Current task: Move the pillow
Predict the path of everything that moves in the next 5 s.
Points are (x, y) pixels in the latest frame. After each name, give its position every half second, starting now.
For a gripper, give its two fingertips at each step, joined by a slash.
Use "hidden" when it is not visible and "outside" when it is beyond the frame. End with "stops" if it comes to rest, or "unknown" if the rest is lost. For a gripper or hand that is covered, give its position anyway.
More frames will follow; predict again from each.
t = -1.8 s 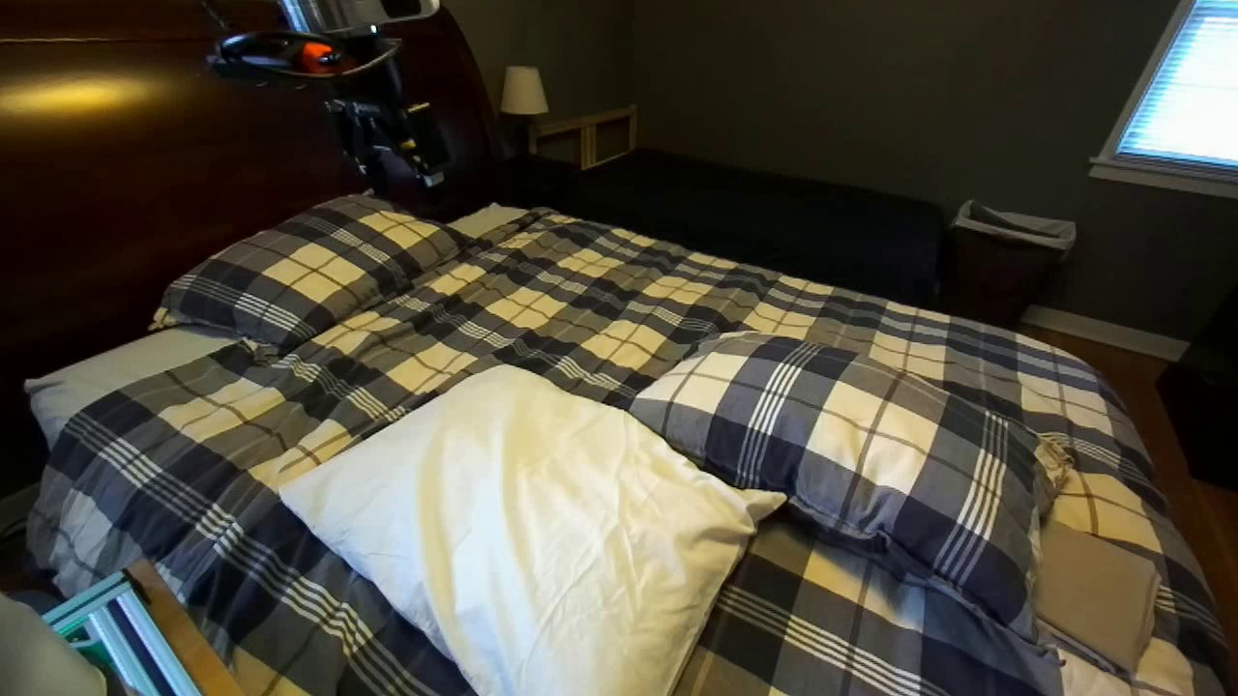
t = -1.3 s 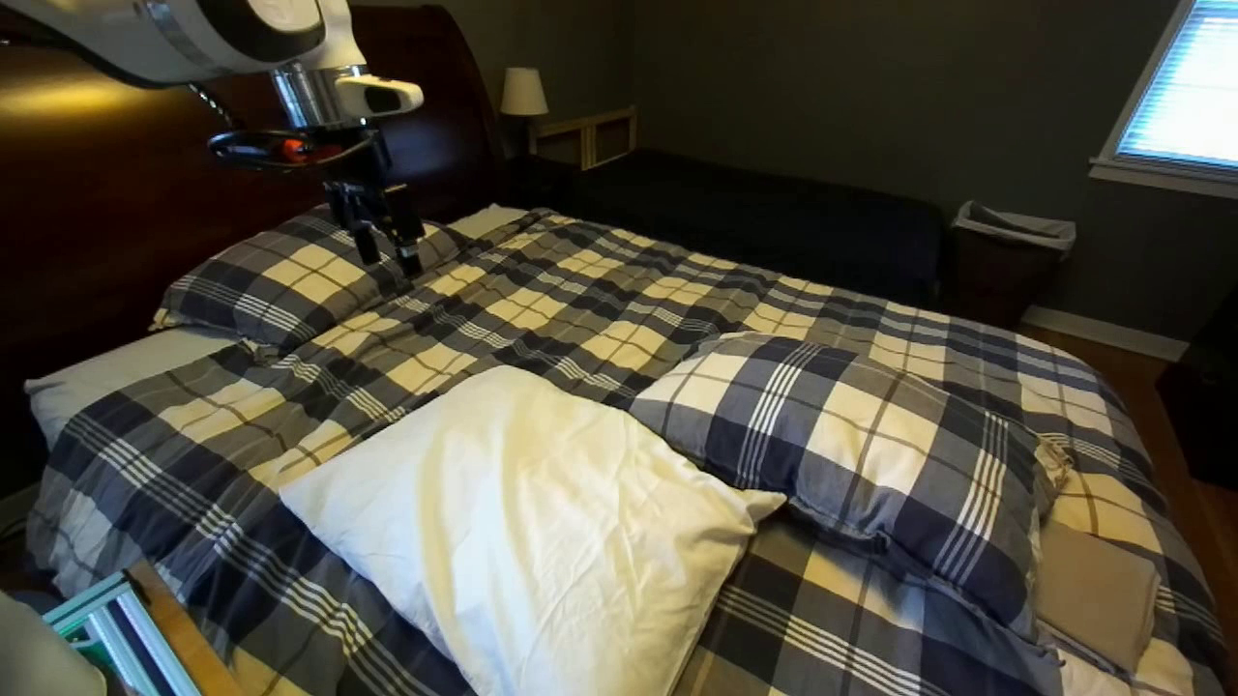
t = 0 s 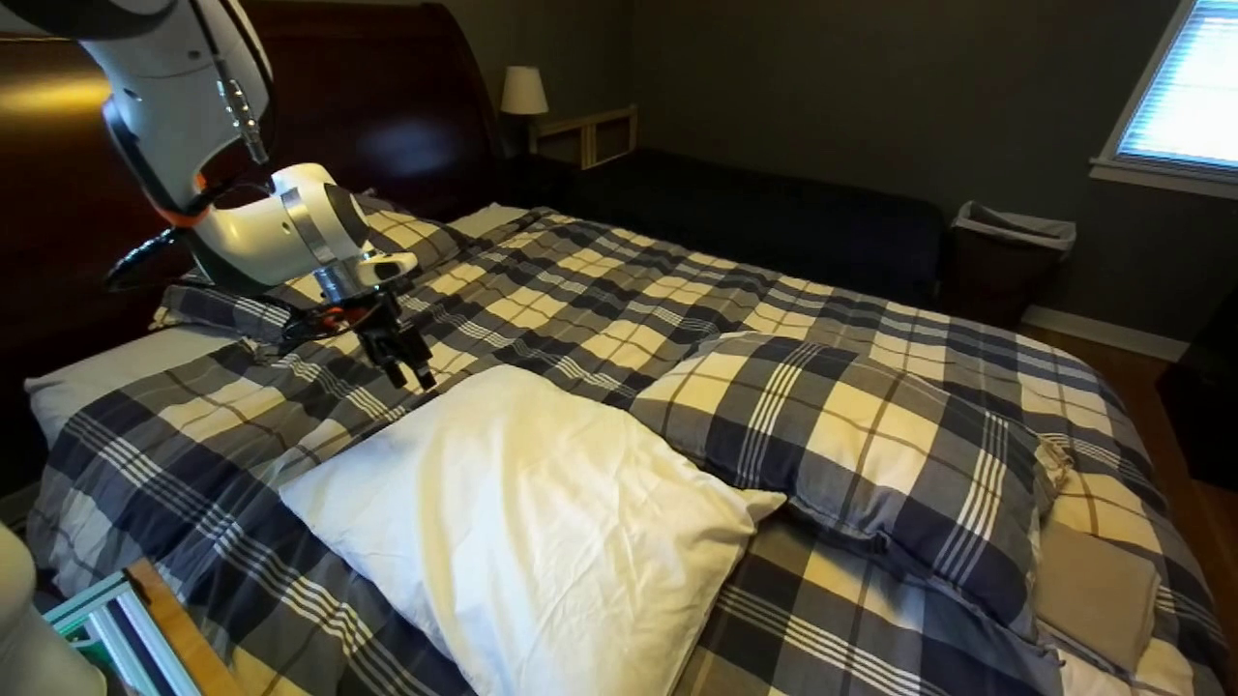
white pillow: (542, 534) (542, 534) (542, 534) (542, 534) (542, 532) (543, 529) (540, 519) (521, 490) (481, 448) (429, 397) (418, 384)
gripper: (432, 384)/(405, 384) (437, 393)/(411, 393) (441, 401)/(415, 401) (443, 411)/(418, 412) (441, 416)/(430, 417) (446, 409)/(442, 409) (453, 371)/(450, 372) (442, 317)/(439, 317) (400, 259)/(396, 259) (372, 199)/(369, 199) (386, 166)/(383, 165)

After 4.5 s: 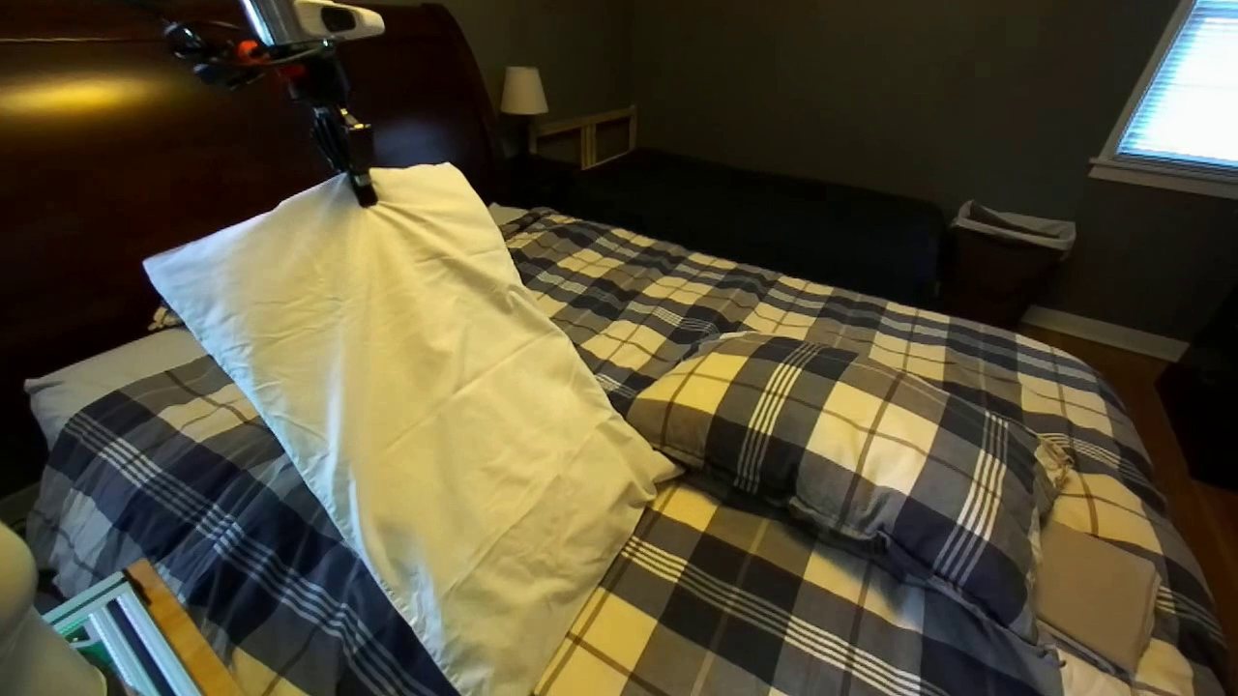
white pillow: (429, 398) (419, 385) (408, 371) (409, 350) (414, 318) (403, 308) (366, 309) (360, 309) (390, 323) (431, 333) (471, 344)
gripper: (373, 203)/(370, 203) (385, 165)/(382, 164) (381, 172)/(378, 172) (401, 158)/(397, 158) (442, 96)/(438, 97) (446, 85)/(440, 86) (405, 93)/(399, 91) (406, 108)/(400, 106) (452, 138)/(445, 135) (530, 154)/(522, 154) (582, 168)/(573, 171)

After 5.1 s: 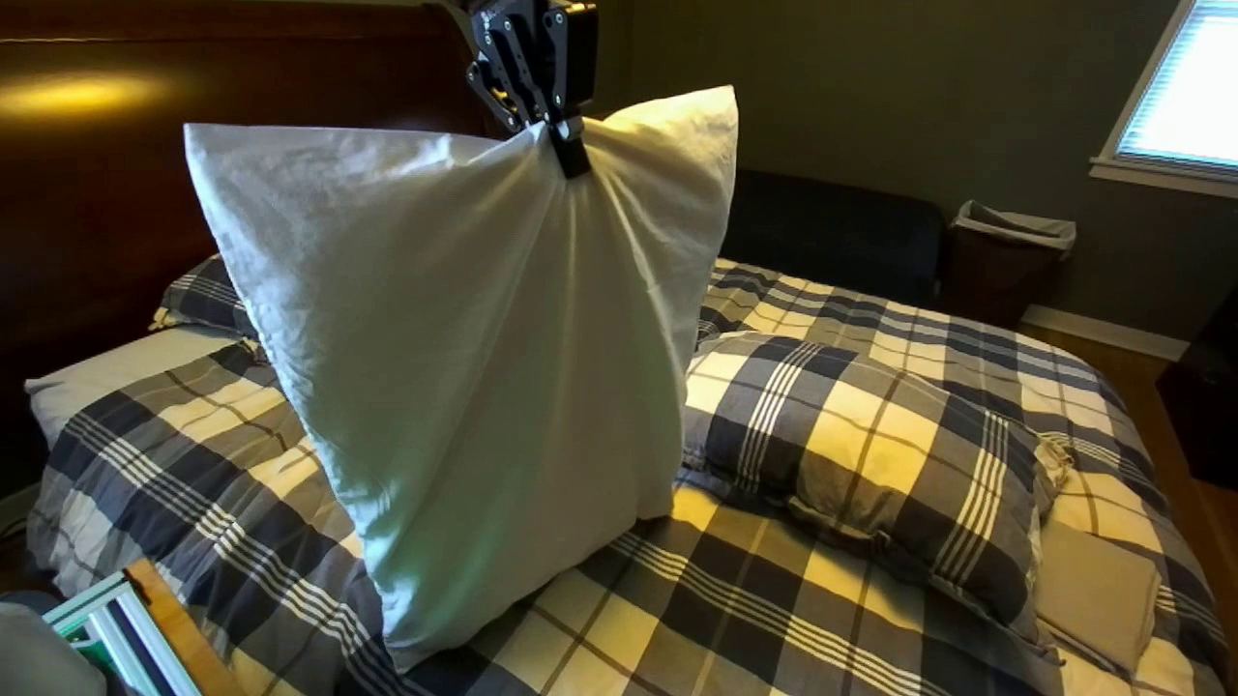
white pillow: (476, 346) (474, 326) (439, 310) (402, 299) (365, 291) (396, 312) (442, 329) (611, 410) (708, 551) (720, 570) (720, 570)
gripper: (583, 174)/(574, 177) (568, 135)/(559, 138) (495, 82)/(485, 86) (441, 60)/(432, 61) (409, 81)/(400, 80) (455, 130)/(446, 128) (534, 163)/(525, 163) (662, 165)/(617, 170) (691, 102)/(606, 123) (578, 7)/(526, 42) (499, 47)/(473, 76)

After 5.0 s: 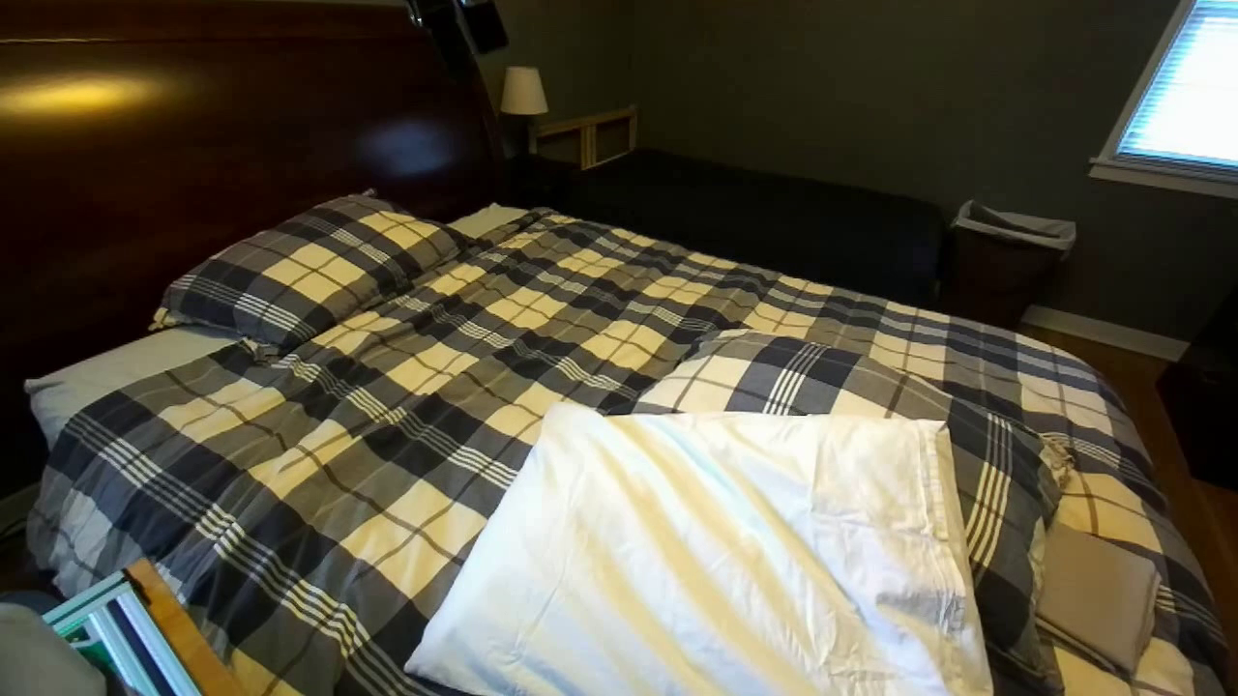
gripper: (499, 47)/(473, 76) (470, 157)/(430, 160) (450, 295)/(406, 284) (450, 312)/(407, 300) (470, 376)/(427, 364) (488, 448)/(447, 437) (504, 469)/(467, 457) (517, 494)/(483, 481) (520, 520)/(486, 508) (520, 533)/(505, 526) (498, 517)/(496, 516)

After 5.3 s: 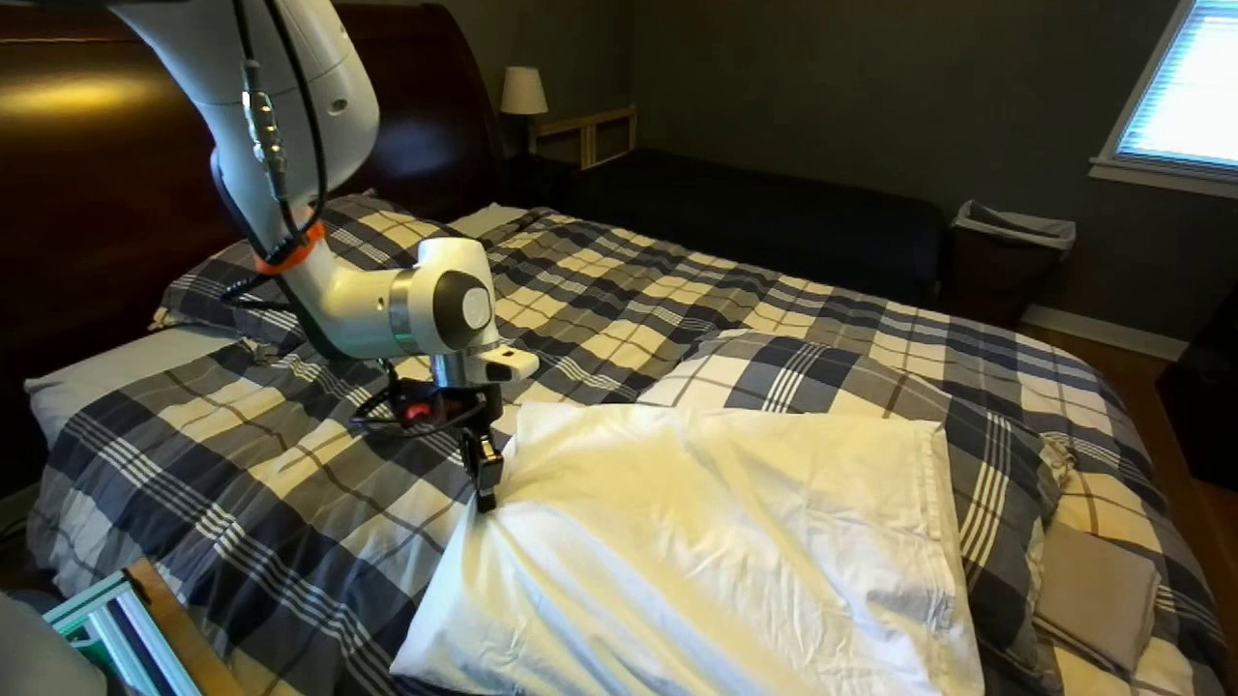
white pillow: (706, 566) (671, 558) (620, 553) (566, 548) (522, 541) (546, 529) (557, 550) (567, 571) stops
gripper: (489, 508)/(488, 506) (469, 487)/(468, 486) (445, 458)/(445, 457) (405, 430)/(407, 430) (377, 388)/(381, 390) (441, 374)/(445, 375) (476, 355)/(478, 354) (474, 333)/(477, 329) (495, 288)/(495, 262) (507, 291)/(499, 254) (518, 289)/(507, 257)

